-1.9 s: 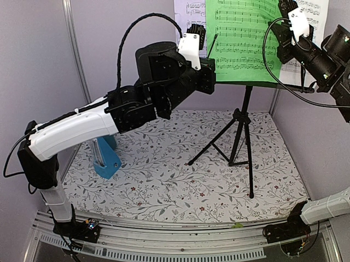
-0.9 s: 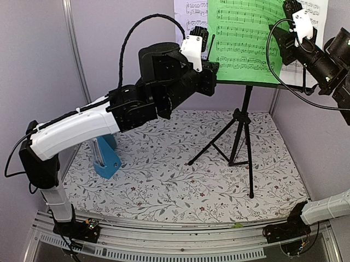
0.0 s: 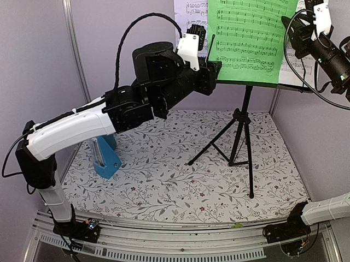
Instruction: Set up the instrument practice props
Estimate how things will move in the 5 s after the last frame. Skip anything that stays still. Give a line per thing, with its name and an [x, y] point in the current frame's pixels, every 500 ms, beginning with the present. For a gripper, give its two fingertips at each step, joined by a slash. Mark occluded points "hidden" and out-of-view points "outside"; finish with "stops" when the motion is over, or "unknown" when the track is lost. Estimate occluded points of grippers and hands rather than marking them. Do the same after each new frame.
robot's left gripper: [204, 60]/[219, 64] [197, 56]/[213, 59] [189, 53]/[206, 57] [179, 56]/[195, 59] [169, 57]/[186, 61] [161, 62]/[178, 66] [146, 68]/[164, 70] [124, 98]/[147, 96] [105, 121]/[129, 114] [83, 130]/[104, 119] [88, 138]/[106, 128]
robot's right gripper: [283, 17]/[292, 14] [278, 12]/[289, 11] [282, 7]/[295, 7] [276, 1]/[290, 1] outside outside [285, 38]/[298, 35] [242, 127]/[253, 113] [215, 174]/[225, 160] [212, 177]/[221, 164] [213, 180]/[222, 167]

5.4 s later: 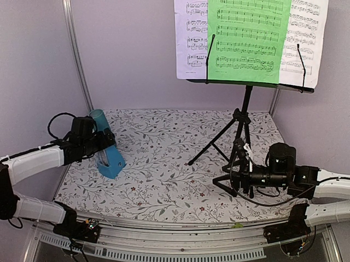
blue metronome: [109, 158] [131, 160] [147, 165] [147, 165] [147, 165] [147, 164] [150, 163] [155, 165] stops
robot's left gripper: [97, 145]/[115, 136] [125, 158]/[144, 151] [130, 149]/[150, 145] [137, 135]/[152, 142] [146, 137]/[154, 150] [149, 143]/[153, 154] [150, 143]/[158, 151] [149, 149]/[165, 155] [149, 143]/[163, 153] [153, 145]/[161, 157] [153, 147]/[161, 157]
robot's right gripper: [213, 182]/[222, 170] [212, 182]/[221, 170] [210, 183]/[219, 171] [210, 184]/[219, 172] [214, 184]/[222, 171] [214, 185]/[223, 172] [213, 185]/[222, 173] [211, 187]/[221, 175] [210, 188]/[220, 176] stops

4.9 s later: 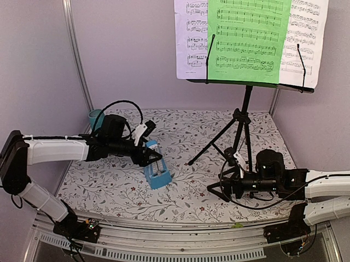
blue metronome: [157, 166] [158, 167] [158, 167] [160, 171] [161, 175] [161, 175] [161, 176] [160, 177] [163, 174] [165, 171] [165, 171]
robot's left gripper: [153, 147]/[161, 157] [155, 149]/[162, 159] [157, 148]/[163, 158] [155, 155]/[168, 163] [152, 146]/[167, 160] [157, 136]/[159, 159] [163, 149]/[161, 168] [164, 155]/[163, 171] [159, 150]/[170, 160] [163, 146]/[178, 161] [162, 148]/[166, 169]
robot's right gripper: [208, 189]/[218, 177] [207, 189]/[218, 177] [206, 190]/[217, 179] [199, 191]/[213, 180] [198, 190]/[212, 179] [201, 190]/[214, 179] stops

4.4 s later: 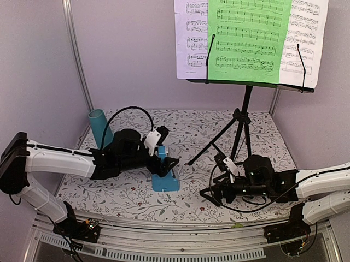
blue metronome: [165, 171] [165, 171] [165, 171] [165, 171] [167, 168] [167, 150] [167, 149] [167, 150] [165, 153] [162, 157] [162, 158]
robot's left gripper: [162, 146]/[178, 161] [161, 146]/[166, 167] [167, 156]/[168, 173] [166, 158]/[169, 171] [162, 152]/[172, 161] [157, 136]/[170, 139] [157, 133]/[171, 136] [158, 135]/[171, 137] [158, 137]/[171, 140] [158, 144]/[169, 145] [160, 146]/[169, 148]
robot's right gripper: [200, 193]/[213, 181] [200, 192]/[214, 180] [201, 193]/[215, 181] [202, 191]/[216, 181] [194, 187]/[209, 178] [188, 175]/[195, 173] [181, 169]/[186, 169] [179, 168]/[181, 168] [176, 173]/[177, 173] [171, 179]/[171, 179] [167, 182]/[167, 181]

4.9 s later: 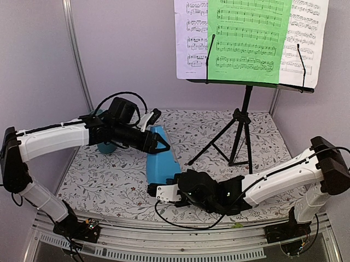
blue metronome: [162, 159] [163, 151] [163, 144] [163, 139] [165, 128] [167, 126] [164, 138] [163, 140] [162, 143] [162, 149] [163, 147]
robot's left gripper: [160, 146]/[169, 148] [159, 138]/[168, 139] [159, 129]/[170, 132] [151, 124]/[163, 128] [153, 112]/[166, 115] [157, 118]/[171, 118] [154, 124]/[167, 122] [155, 127]/[167, 125] [154, 129]/[167, 127] [157, 135]/[169, 134] [158, 136]/[170, 136]
robot's right gripper: [167, 182]/[167, 181] [159, 182]/[164, 164] [177, 164]/[190, 147] [177, 153]/[188, 151] [178, 146]/[185, 147] [181, 148]/[188, 148] [176, 153]/[183, 151] [175, 159]/[180, 157] [175, 162]/[176, 162] [172, 170]/[172, 169] [171, 173]/[171, 173]

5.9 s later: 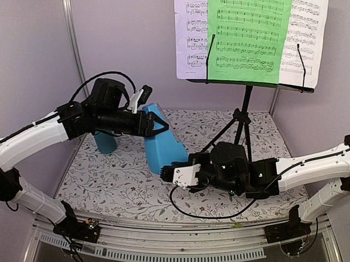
blue metronome: [164, 142] [164, 142] [158, 138] [155, 135] [156, 135] [157, 134] [154, 135] [152, 140] [152, 138] [151, 129] [150, 120]
robot's left gripper: [156, 127]/[168, 127] [156, 127]/[168, 128] [148, 126]/[159, 127] [147, 119]/[159, 120] [148, 120]/[160, 121] [148, 118]/[161, 120] [140, 121]/[153, 125] [138, 126]/[151, 134] [135, 126]/[149, 136] [137, 127]/[151, 135] [134, 106]/[147, 106]
robot's right gripper: [172, 165]/[173, 165] [173, 167]/[174, 158] [174, 153]/[182, 140] [170, 161]/[177, 154] [172, 155]/[177, 151] [173, 153]/[175, 152] [173, 151]/[173, 151] [176, 150]/[176, 151] [177, 147]/[177, 148] [186, 137]/[183, 149] [194, 132]/[206, 135]

